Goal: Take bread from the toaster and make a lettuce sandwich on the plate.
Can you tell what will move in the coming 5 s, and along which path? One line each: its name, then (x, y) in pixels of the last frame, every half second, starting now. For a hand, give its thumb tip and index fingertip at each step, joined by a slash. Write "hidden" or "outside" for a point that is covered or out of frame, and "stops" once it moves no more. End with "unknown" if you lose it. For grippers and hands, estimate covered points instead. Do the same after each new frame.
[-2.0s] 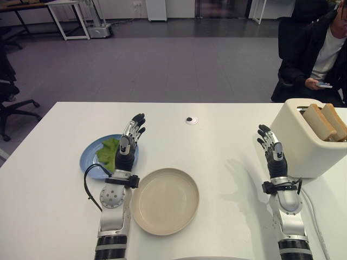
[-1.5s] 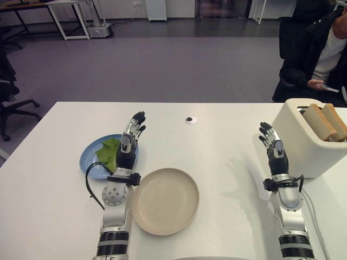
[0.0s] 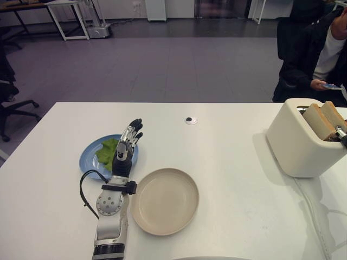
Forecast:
bread slice: (333, 123) (299, 86) (261, 85) (217, 139) (173, 193) (164, 204) (164, 204) (164, 204) (164, 204) (158, 200) (155, 199)
green lettuce leaf: (111, 155) (111, 155) (111, 155) (111, 155) (111, 155) (111, 155) (111, 155) (111, 151) (157, 167) (172, 196) (170, 201)
beige plate: (165, 201) (165, 201) (164, 202) (164, 204) (163, 205) (163, 205) (163, 205) (163, 205) (163, 205) (157, 202) (155, 200)
left robot hand: (122, 145)/(140, 119) (121, 145)/(140, 119) (118, 144)/(138, 118) (113, 144)/(133, 118) (108, 143)/(127, 118) (125, 155)/(115, 129) (120, 165)/(108, 142) (107, 164)/(105, 148) (142, 179)/(145, 164) (161, 209)/(162, 190) (146, 196)/(154, 173)
right robot hand: (337, 128)/(346, 121) (318, 88)/(329, 74) (285, 84)/(295, 62) (234, 132)/(238, 102) (182, 180)/(181, 143) (246, 155)/(226, 132) (268, 147)/(240, 128) (270, 147)/(241, 127) (270, 145)/(242, 125) (274, 141)/(245, 121) (287, 137)/(268, 120)

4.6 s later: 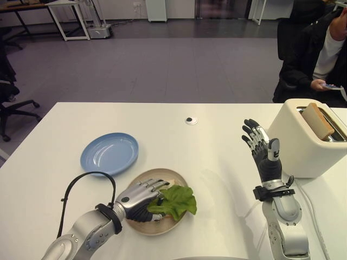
bread slice: (157, 199) (155, 198) (153, 198) (152, 197) (151, 196) (151, 196) (150, 195) (155, 184) (159, 179) (162, 176) (164, 175)
bread slice: (316, 123) (316, 123) (316, 123) (316, 122) (261, 147) (206, 171) (151, 195) (157, 182) (160, 177) (163, 174) (165, 174)
green lettuce leaf: (173, 201) (170, 201) (166, 200) (163, 199) (162, 198) (162, 197) (162, 196) (164, 185) (166, 181) (169, 177) (170, 176)
beige plate: (156, 201) (155, 200) (154, 199) (152, 198) (152, 197) (151, 196) (150, 196) (154, 184) (156, 179) (159, 176) (162, 176)
left robot hand: (164, 216)/(163, 196) (142, 191)/(151, 168) (120, 166)/(139, 140) (99, 141)/(127, 112) (101, 141)/(129, 112) (103, 142)/(131, 111) (106, 142)/(133, 110) (141, 212)/(151, 165) (144, 236)/(158, 194) (151, 226)/(164, 190) (152, 228)/(164, 195)
right robot hand: (275, 140)/(246, 120) (290, 137)/(274, 120) (305, 134)/(303, 120) (319, 131)/(331, 120) (266, 148)/(275, 136) (213, 164)/(219, 153) (160, 180)/(163, 170) (168, 170)/(171, 160) (171, 165)/(175, 157) (176, 155)/(177, 143) (185, 149)/(182, 115)
human hand: (325, 82)/(331, 86) (325, 81)/(331, 86) (325, 81)/(331, 86) (325, 81)/(331, 86) (326, 81)/(331, 85) (326, 81)/(332, 85) (326, 81)/(332, 84) (327, 81)/(333, 85) (324, 81)/(330, 85) (316, 75)/(321, 79) (313, 74)/(319, 78)

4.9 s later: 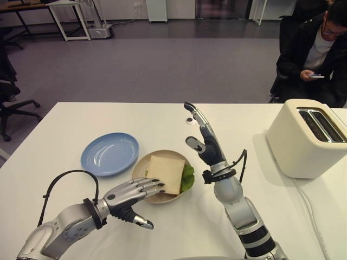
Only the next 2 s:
bread slice: (164, 175) (164, 175) (164, 175) (168, 166) (173, 141)
bread slice: (165, 174) (165, 174) (165, 173) (169, 165) (174, 140)
green lettuce leaf: (170, 176) (171, 176) (172, 175) (175, 167) (180, 140)
beige plate: (162, 176) (162, 176) (163, 175) (168, 167) (172, 142)
left robot hand: (152, 227)/(165, 191) (150, 230)/(159, 208) (147, 234)/(153, 224) (153, 206)/(156, 200) (172, 171)/(174, 163)
right robot hand: (188, 140)/(185, 103) (174, 187)/(171, 161) (160, 235)/(156, 219) (160, 204)/(158, 192) (184, 161)/(183, 153)
human hand: (313, 73)/(319, 76) (312, 78)/(318, 82) (310, 82)/(317, 88) (318, 88)/(324, 93) (318, 84)/(324, 89)

